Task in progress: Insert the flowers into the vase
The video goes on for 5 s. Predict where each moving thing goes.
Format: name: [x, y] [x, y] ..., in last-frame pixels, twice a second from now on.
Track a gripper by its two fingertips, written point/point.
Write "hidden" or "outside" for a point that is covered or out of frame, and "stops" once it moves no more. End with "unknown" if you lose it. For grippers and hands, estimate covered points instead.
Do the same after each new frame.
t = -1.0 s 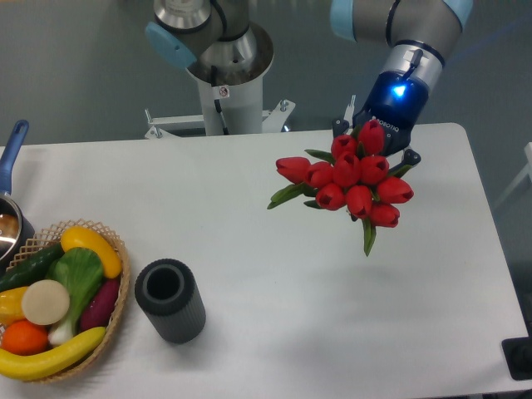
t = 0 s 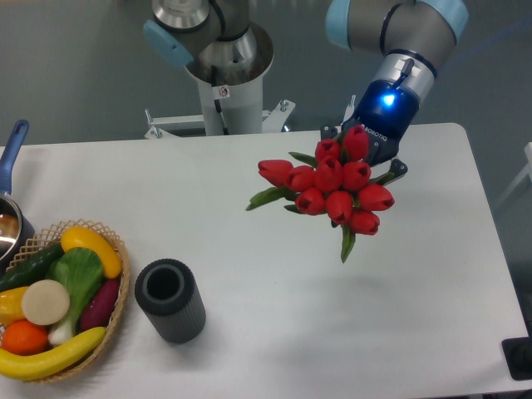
red tulip bouquet: [329, 187] [261, 176] [192, 165] [144, 178] [113, 190] [100, 204] [105, 231] [119, 259] [131, 272] [138, 278] [141, 281]
gripper: [340, 209]/[327, 202] [295, 203]/[283, 195] [208, 206]/[200, 196] [161, 216]/[154, 206] [133, 235]/[127, 224] [120, 239]/[115, 227] [125, 260]/[120, 247] [135, 277]/[129, 265] [144, 289]/[139, 277] [151, 292]/[145, 278] [164, 301]/[148, 267]

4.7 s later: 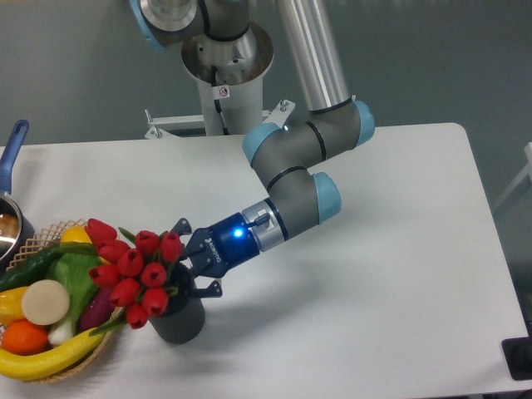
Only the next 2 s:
gripper: [152, 293]/[145, 277] [172, 304]/[151, 260] [211, 285]/[180, 240] [311, 262]/[268, 229] [386, 185]/[332, 168]

